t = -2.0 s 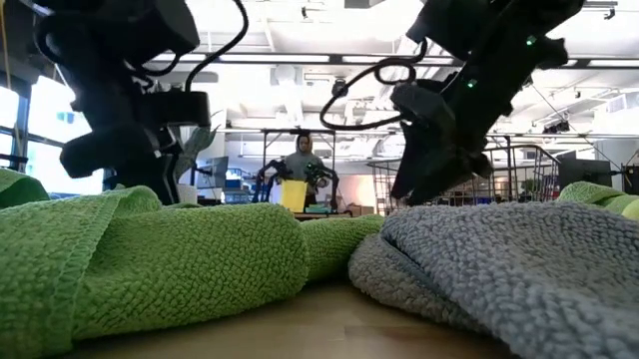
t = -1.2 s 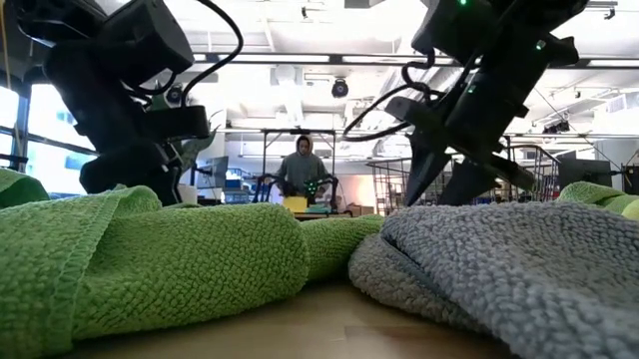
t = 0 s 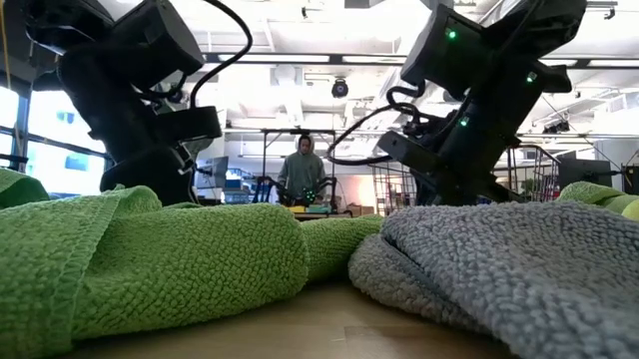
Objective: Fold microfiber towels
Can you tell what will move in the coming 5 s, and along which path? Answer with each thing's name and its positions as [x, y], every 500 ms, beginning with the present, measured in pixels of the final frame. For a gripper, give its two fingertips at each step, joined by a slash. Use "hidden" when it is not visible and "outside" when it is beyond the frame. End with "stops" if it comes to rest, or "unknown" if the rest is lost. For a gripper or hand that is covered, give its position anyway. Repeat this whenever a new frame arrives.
blue towel: hidden hidden [341, 209] [309, 208] [276, 207] [244, 206] [242, 206] [240, 206] [270, 205] [320, 209] [330, 211]
robot's left gripper: [204, 233]/[203, 238] [204, 223]/[202, 224] [191, 220]/[187, 218] [165, 126]/[154, 112] [152, 78]/[141, 61] [149, 84]/[138, 68] [147, 107]/[138, 95] [183, 183]/[183, 183] [221, 209]/[224, 209] [243, 179]/[248, 177] [256, 177]/[270, 165]
robot's right gripper: [413, 239]/[413, 239] [410, 198]/[410, 198] [342, 189]/[342, 189] [272, 179]/[272, 179] [239, 159]/[239, 159] [216, 181]/[216, 181] [216, 151]/[230, 172] [267, 208]/[279, 212] [331, 249]/[335, 242] [390, 187]/[391, 182] [399, 177]/[404, 177]

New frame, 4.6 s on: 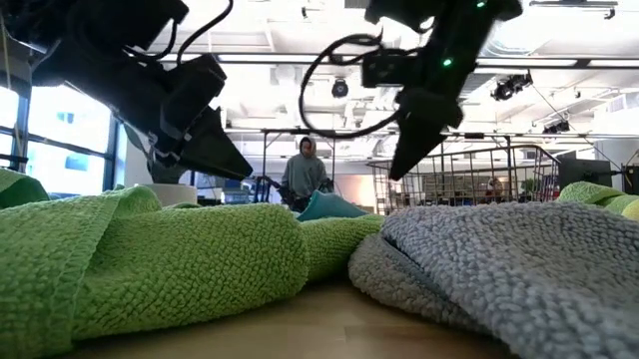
blue towel: [330, 210] [330, 211] [329, 211] [331, 212] [336, 215] [342, 217] [345, 219] [348, 219] [353, 220] hidden hidden
robot's left gripper: [245, 177]/[251, 173] [257, 182]/[271, 168] [256, 186]/[267, 183] [253, 234]/[263, 235] [243, 240]/[256, 229] [230, 199]/[235, 186] [242, 209]/[243, 216] [247, 232]/[247, 241] [259, 178]/[259, 180] [256, 199]/[256, 202] [246, 234]/[245, 241]
robot's right gripper: [395, 177]/[396, 173] [386, 178]/[393, 182] [352, 169]/[362, 185] [342, 229]/[354, 238] [347, 224]/[352, 229] [390, 189]/[398, 199] [391, 204]/[414, 219] [382, 224]/[411, 242] [393, 202]/[419, 223] [368, 198]/[388, 222] [402, 226]/[418, 248]

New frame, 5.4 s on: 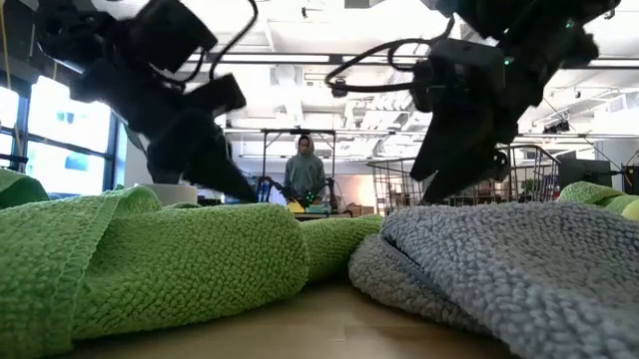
blue towel: hidden hidden hidden hidden [379, 217] [372, 186] [368, 129] [393, 151] [423, 178] [468, 200] [477, 208]
wire basket: [464, 189] [464, 189] [464, 189] [464, 189] [464, 189] [464, 189] [464, 189] [464, 189] [464, 189] [479, 188] [489, 187]
robot's left gripper: [259, 195]/[259, 197] [267, 197]/[267, 200] [273, 233]/[271, 239] [275, 234]/[273, 240] [286, 183]/[286, 178] [271, 84]/[268, 65] [260, 52]/[255, 30] [260, 54]/[256, 33] [255, 66]/[250, 49] [249, 82]/[243, 68] [248, 84]/[242, 70]
robot's right gripper: [414, 175]/[426, 197] [411, 205]/[436, 230] [389, 223]/[418, 249] [405, 238]/[418, 248] [413, 238]/[413, 238] [384, 147]/[384, 147] [377, 71]/[377, 71] [416, 127]/[416, 127] [455, 173]/[455, 173] [488, 193]/[488, 193] [490, 196]/[496, 198]

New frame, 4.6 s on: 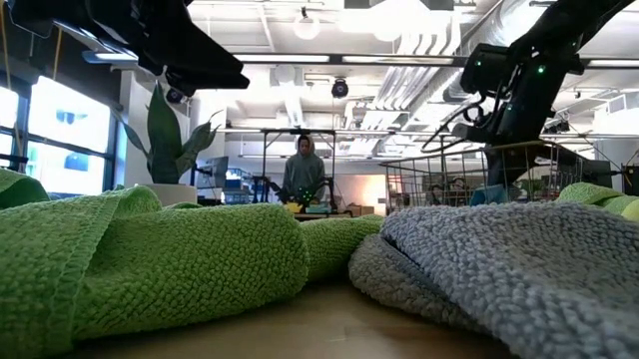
light green towel: [595, 206] [595, 206] [595, 206] [595, 206] [595, 206] hidden hidden [409, 212] [403, 212] [366, 212] [344, 211]
robot's left gripper: [248, 83]/[242, 70] [248, 84]/[243, 71] [249, 85]/[245, 74] [230, 101]/[223, 79] [225, 98]/[220, 75] [227, 98]/[223, 78] [229, 97]/[225, 78] [229, 96]/[225, 77] [232, 94]/[231, 78] [231, 95]/[230, 78] [230, 140]/[218, 145]
robot's right gripper: [491, 195]/[491, 195] [497, 191]/[504, 193] [482, 135]/[488, 136] [424, 87]/[426, 94] [549, 171]/[550, 177] [609, 231]/[596, 229] [447, 229]/[441, 224] [396, 137]/[395, 138] [454, 208]/[457, 208] [357, 196]/[361, 197] [449, 218]/[445, 217]

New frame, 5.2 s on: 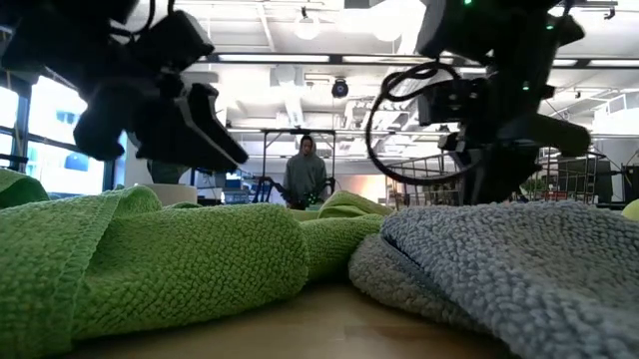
light green towel: [344, 211] [344, 211] [346, 211] [346, 211] [346, 211] [345, 210] [345, 210] [338, 180] [318, 128] [304, 118] [295, 131]
darker green towel: [160, 264] [160, 264] [173, 263] [182, 262] stops
robot's left gripper: [248, 160]/[238, 170] [274, 201]/[266, 214] [283, 233]/[283, 248] [281, 244]/[283, 250] [293, 241]/[293, 241] [302, 227]/[302, 227] [298, 210]/[298, 210] [297, 114]/[297, 114] [271, 11]/[271, 11] outside [252, 31]/[252, 31]
robot's right gripper: [474, 224]/[467, 221] [486, 234]/[474, 227] [486, 251]/[474, 243] [472, 247]/[460, 238] [467, 246]/[456, 238] [462, 253]/[457, 248] [458, 243]/[458, 243] [434, 171]/[434, 172] [387, 64]/[387, 64] [376, 33]/[376, 33] [365, 61]/[365, 61]

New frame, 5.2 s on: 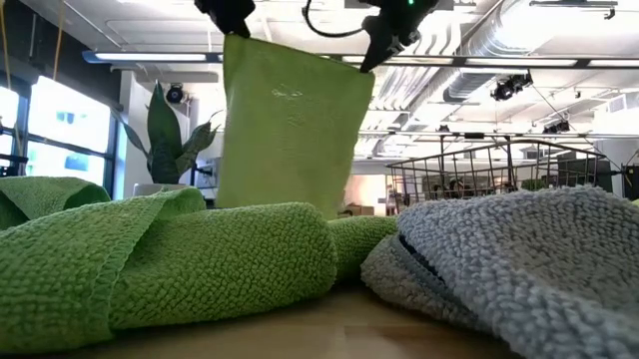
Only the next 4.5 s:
light green towel: [291, 133] [309, 177] [302, 201] [275, 205] [286, 210] [298, 214] [310, 218] hidden hidden hidden
wire basket: [495, 186] [495, 186] [495, 186] [495, 186] [500, 187] [505, 187] stops
robot's left gripper: [248, 38]/[248, 38] [230, 126]/[230, 126] [198, 168]/[198, 168] [194, 163]/[194, 163] [235, 175]/[235, 175] [249, 204]/[249, 204] [255, 202]/[255, 202] [260, 207]/[260, 207] [256, 201]/[257, 204] [255, 169]/[258, 175]
robot's right gripper: [362, 73]/[362, 73] [394, 130]/[394, 130] [405, 177]/[405, 177] [429, 213]/[429, 213] [394, 204]/[394, 204] [379, 205]/[379, 205] [374, 213]/[374, 213] [375, 213]/[375, 213] [376, 213]/[378, 209] [380, 203]/[382, 200]

